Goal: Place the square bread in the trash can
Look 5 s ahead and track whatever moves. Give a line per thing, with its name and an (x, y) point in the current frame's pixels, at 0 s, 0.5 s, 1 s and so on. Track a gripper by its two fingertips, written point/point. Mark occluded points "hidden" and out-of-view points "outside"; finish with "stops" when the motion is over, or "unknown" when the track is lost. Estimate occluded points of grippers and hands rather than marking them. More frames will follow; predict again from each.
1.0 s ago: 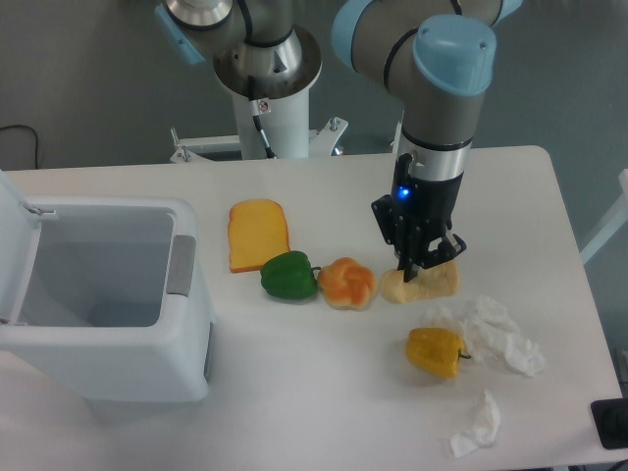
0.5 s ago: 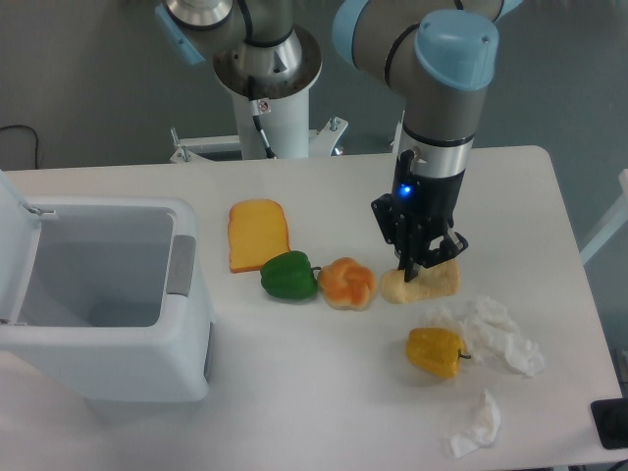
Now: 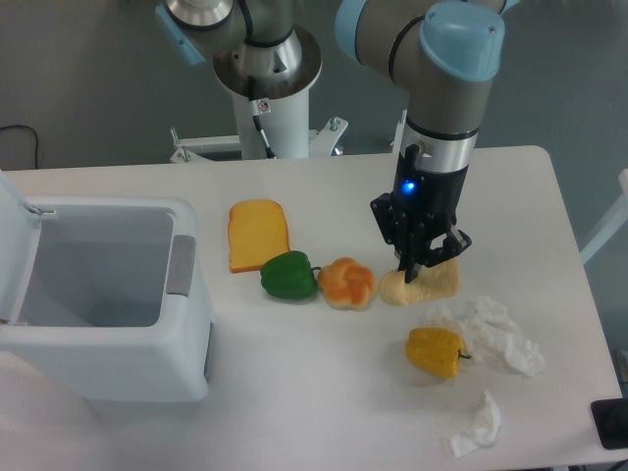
pale square bread slice: (420, 283) (415, 278) (405, 269) (369, 268) (305, 264) (215, 265) (151, 255) (108, 251) (87, 247) (82, 243) (77, 238)
gripper: (411, 279)/(411, 279) (403, 274)/(403, 274) (400, 261)/(400, 261) (361, 260)/(361, 260) (296, 251)/(296, 251) (198, 255)/(198, 255) (146, 243)/(146, 243) (89, 235)/(89, 235) (83, 246)/(67, 235) (96, 252)/(63, 227) (100, 254)/(61, 224)

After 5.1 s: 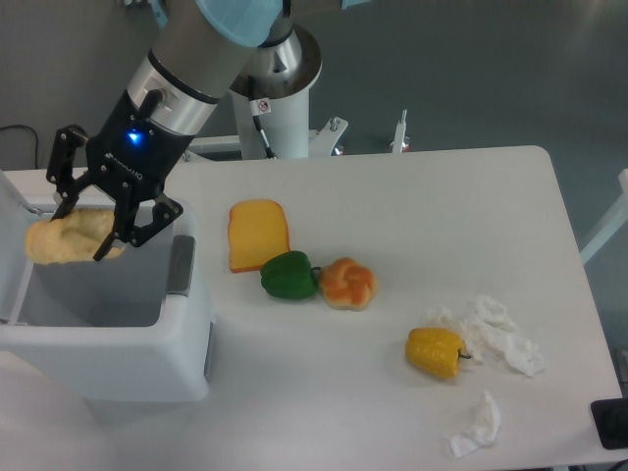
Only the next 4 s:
pale square bread slice: (76, 236) (76, 231) (77, 226) (80, 238) (87, 247) (97, 263) (105, 289) hidden hidden
gripper: (101, 254)/(61, 224) (119, 259)/(61, 213) (123, 263)/(60, 213) (126, 277)/(63, 227) (129, 285)/(68, 235) (144, 289)/(84, 239) (152, 289)/(91, 240) (185, 288)/(123, 239) (279, 290)/(218, 248)

